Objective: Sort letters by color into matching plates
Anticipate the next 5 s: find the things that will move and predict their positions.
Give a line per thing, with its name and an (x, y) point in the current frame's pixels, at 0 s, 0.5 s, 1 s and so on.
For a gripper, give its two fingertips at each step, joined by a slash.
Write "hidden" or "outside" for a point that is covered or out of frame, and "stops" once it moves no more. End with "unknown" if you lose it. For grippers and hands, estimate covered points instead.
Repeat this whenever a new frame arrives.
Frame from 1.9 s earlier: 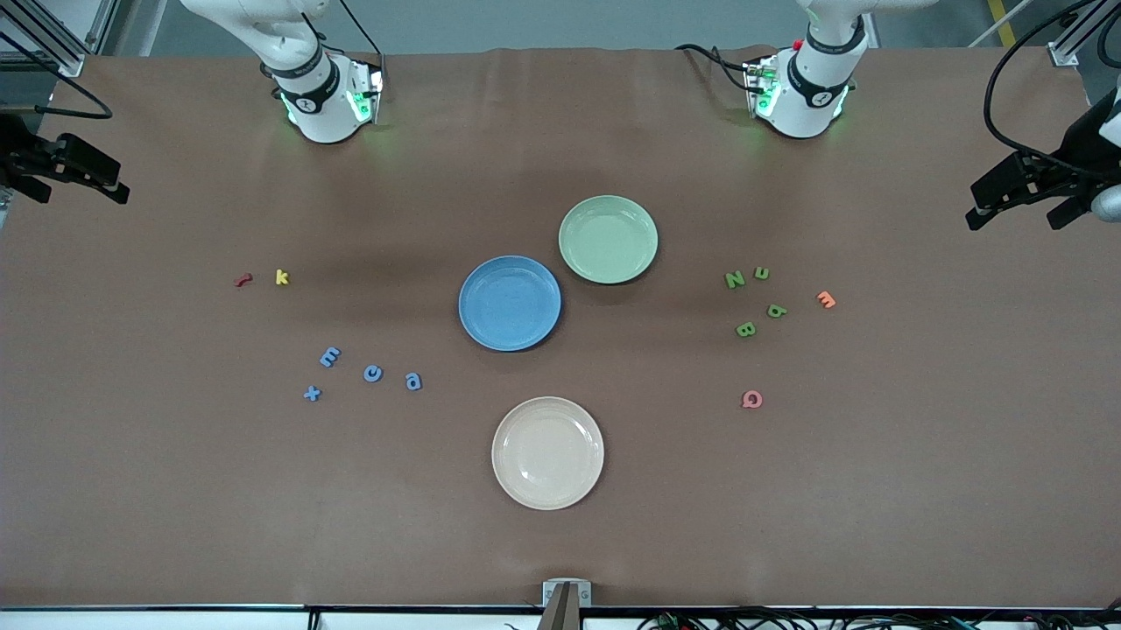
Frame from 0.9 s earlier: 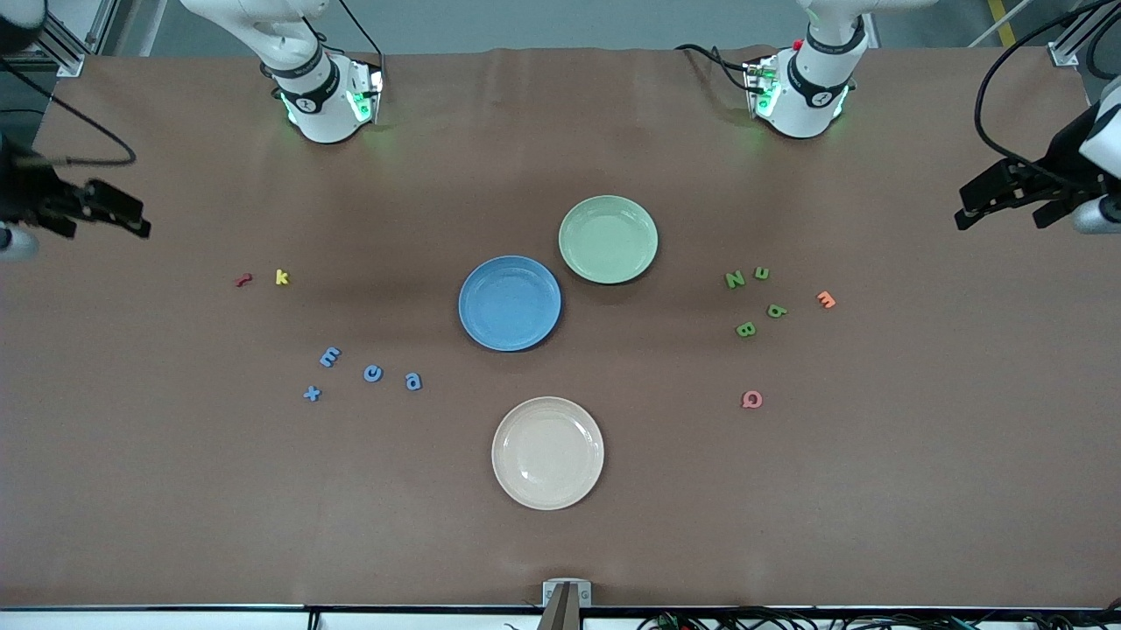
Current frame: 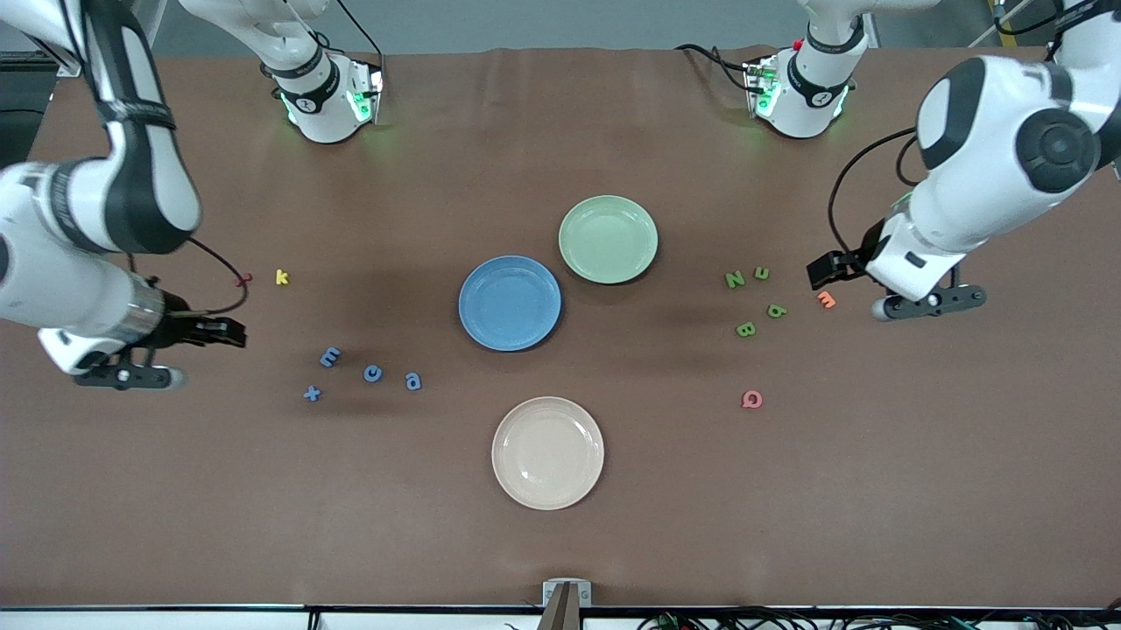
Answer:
blue letter E: (329, 357) (329, 357) (329, 357) (329, 357) (329, 357) (329, 357) (334, 357) (358, 349) (460, 321) (503, 311) (508, 310)
robot's left gripper: (814, 285)/(869, 278) (768, 308)/(817, 297) (742, 322)/(786, 309) (731, 327)/(772, 313) (726, 332)/(767, 320) (728, 336)/(760, 326) (735, 338)/(751, 332) (736, 343)/(751, 338) (696, 315)/(712, 310) (635, 259)/(650, 254) (603, 231)/(618, 226)
robot's right gripper: (208, 342)/(244, 342) (295, 357)/(322, 363) (303, 353)/(325, 366) (309, 352)/(330, 368) (313, 354)/(334, 368) (316, 350)/(336, 363) (324, 354)/(334, 360) (344, 343)/(355, 349) (455, 309)/(466, 316) (497, 289)/(513, 298) (442, 316)/(487, 324)

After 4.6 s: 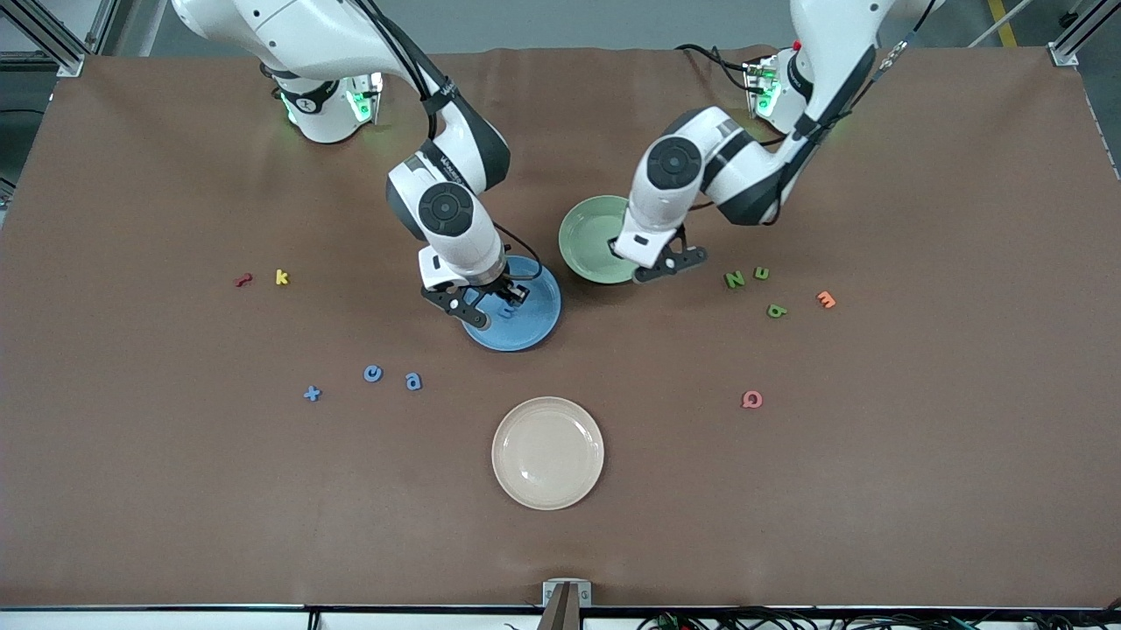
blue letter x: (312, 394) (312, 394) (312, 394) hidden hidden hidden hidden hidden hidden hidden (506, 311)
robot's left gripper: (630, 254)/(646, 249) (601, 230)/(617, 225) (597, 221)/(612, 217) (587, 227)/(624, 217) (616, 263)/(659, 251) (660, 277)/(703, 264) (695, 292)/(737, 278) (711, 289)/(752, 277) (713, 282)/(749, 272) (715, 281)/(746, 272) (722, 288)/(752, 280)
robot's right gripper: (493, 290)/(513, 300) (431, 323)/(476, 329) (318, 369)/(365, 372) (290, 385)/(322, 392) (298, 390)/(324, 399) (306, 393)/(319, 398) (338, 381)/(350, 387) (475, 317)/(486, 325) (489, 293)/(518, 313) (415, 348)/(445, 356) (398, 374)/(424, 379)

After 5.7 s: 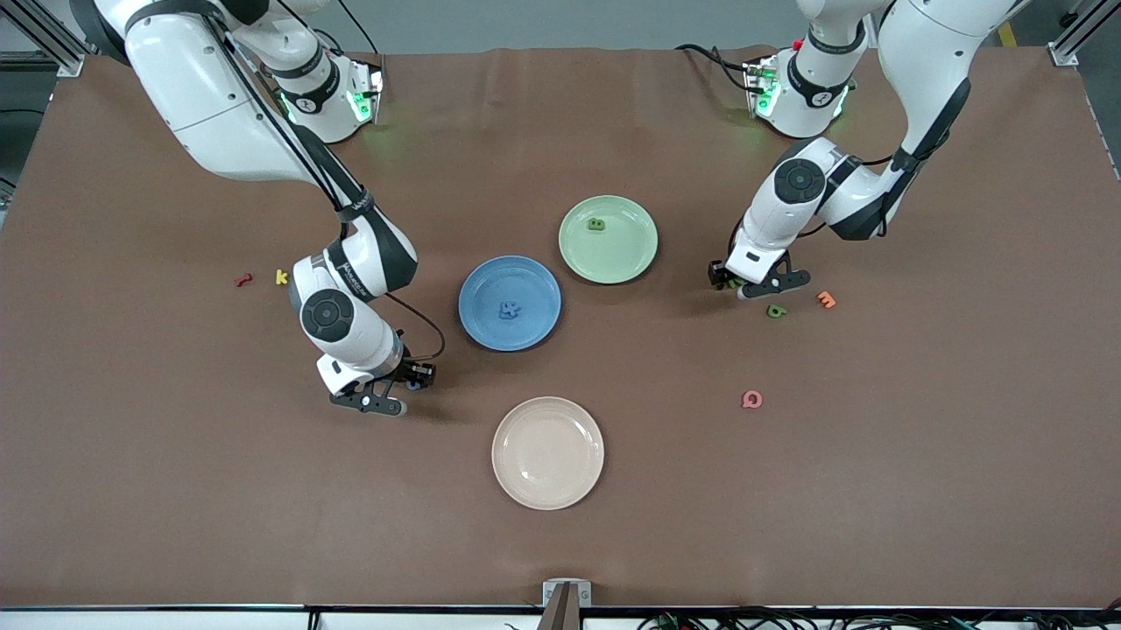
blue lowercase g: (413, 380) (413, 380) hidden hidden hidden (515, 310) stops
green letter N: (734, 278) (734, 278) hidden hidden hidden hidden hidden (620, 224) stops
robot's left gripper: (720, 286)/(748, 279) (726, 286)/(740, 282) (711, 283)/(726, 279) (665, 262)/(680, 258) (620, 229)/(634, 225) (612, 218)/(627, 215) (603, 221)/(639, 213) (627, 244)/(669, 235) (680, 259)/(724, 254) (719, 266)/(764, 264) (736, 271)/(780, 272)
robot's right gripper: (400, 377)/(426, 382) (408, 381)/(420, 383) (429, 342)/(441, 346) (472, 302)/(492, 312) (436, 314)/(479, 331) (356, 361)/(400, 371) (351, 376)/(377, 380) (356, 373)/(383, 377) stops

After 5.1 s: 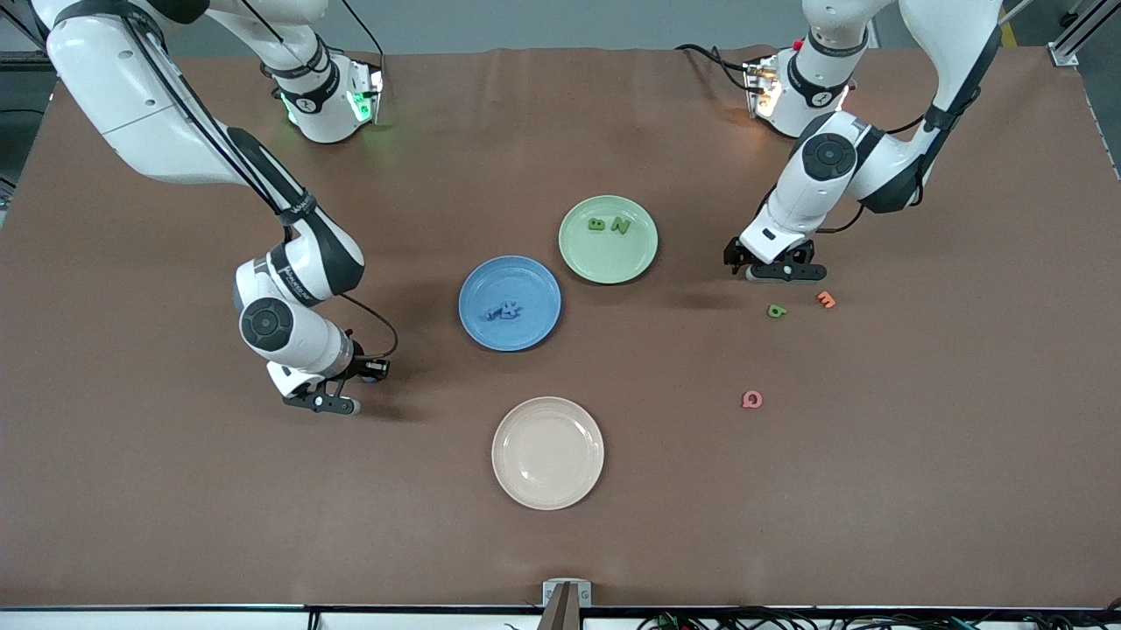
blue round letter G: (371, 373) hidden hidden hidden (503, 331) stops
robot's left gripper: (736, 271)/(780, 273) (745, 272)/(787, 275) (740, 271)/(775, 274) (745, 271)/(775, 275) (748, 272)/(768, 275) (758, 275)/(770, 277) (762, 285)/(774, 287) (742, 285)/(756, 285) (671, 262)/(685, 261) (630, 255)/(643, 253) (616, 260)/(629, 258)
robot's right gripper: (362, 372)/(380, 375) (372, 365)/(388, 369) (463, 319)/(479, 326) (482, 296)/(512, 312) (428, 326)/(471, 344) (312, 338)/(363, 349) (230, 311)/(289, 317) (193, 282)/(255, 287) (161, 274)/(225, 276) (150, 280)/(211, 280) (132, 265)/(196, 265)

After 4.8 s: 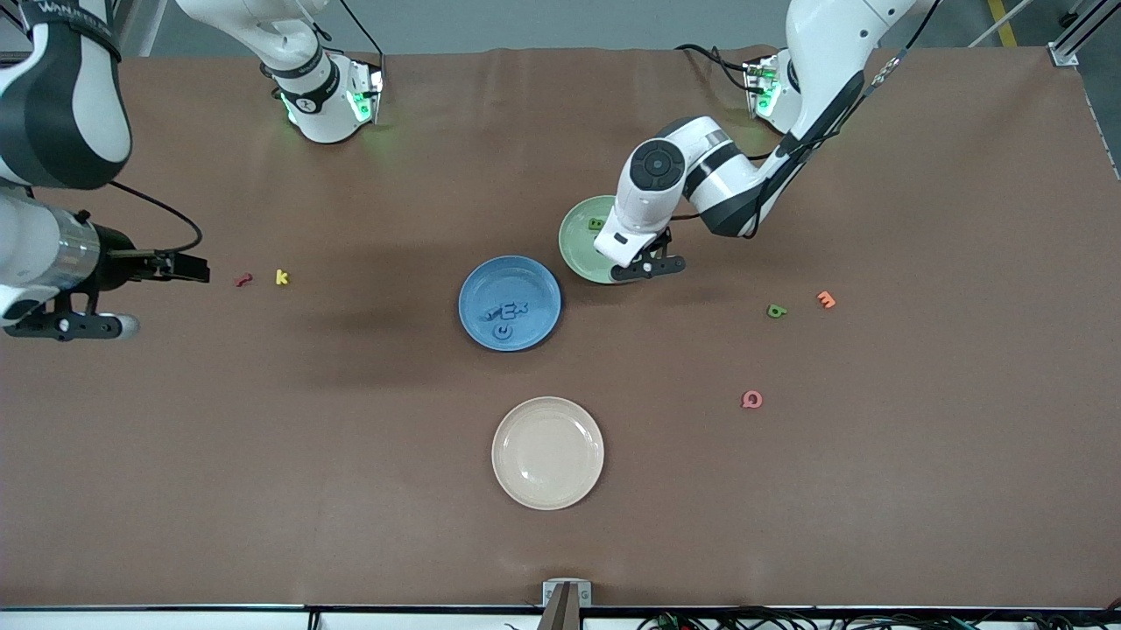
robot's left gripper: (621, 257)/(634, 255) (614, 269)/(627, 267) (605, 276)/(638, 270) (664, 299)/(711, 293) (736, 306)/(782, 302) (749, 305)/(794, 303) (754, 307)/(799, 307) (758, 309)/(800, 311) (758, 309)/(794, 311) (763, 311)/(791, 313) (769, 314)/(787, 314)
robot's right gripper: (143, 275)/(206, 275) (127, 261)/(192, 261) (120, 256)/(185, 256) (123, 256)/(187, 257) (112, 256)/(178, 257) (71, 250)/(142, 251) (54, 216)/(125, 220) (63, 190)/(134, 193) (69, 186)/(140, 188) (63, 183)/(134, 185) (55, 183)/(127, 186)

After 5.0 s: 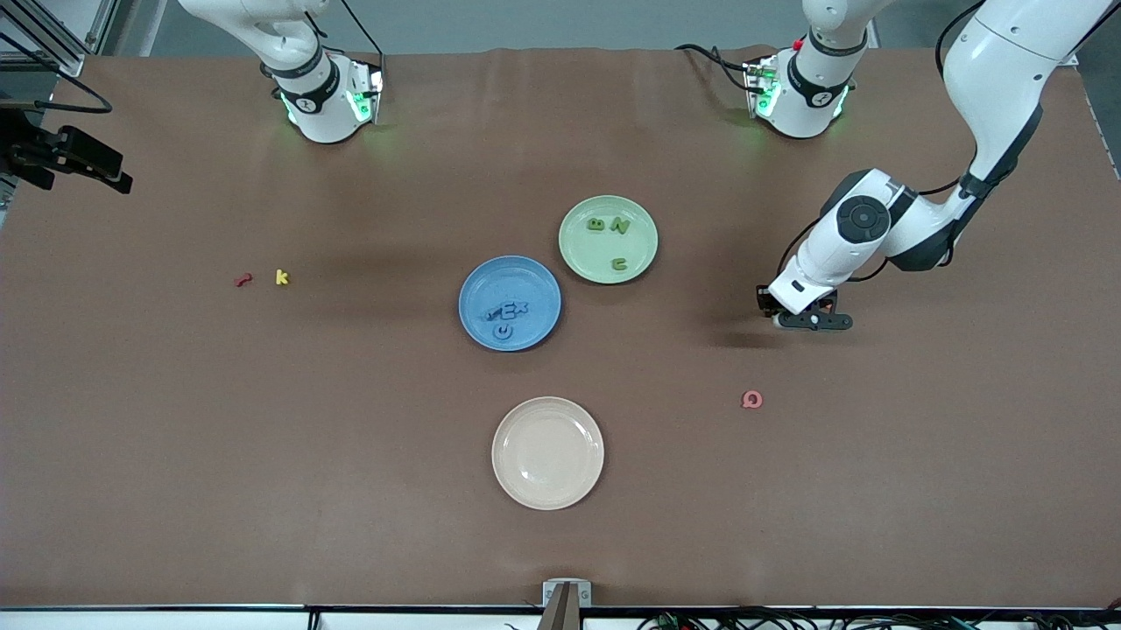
robot's left gripper: (769, 314)/(787, 314) (764, 315)/(782, 316) (722, 297)/(741, 296) (661, 263)/(680, 261) (628, 248)/(646, 246) (623, 245)/(641, 243) (616, 256)/(650, 251) (626, 294)/(671, 282) (658, 309)/(705, 301) (721, 321)/(769, 317) (809, 342)/(857, 337)

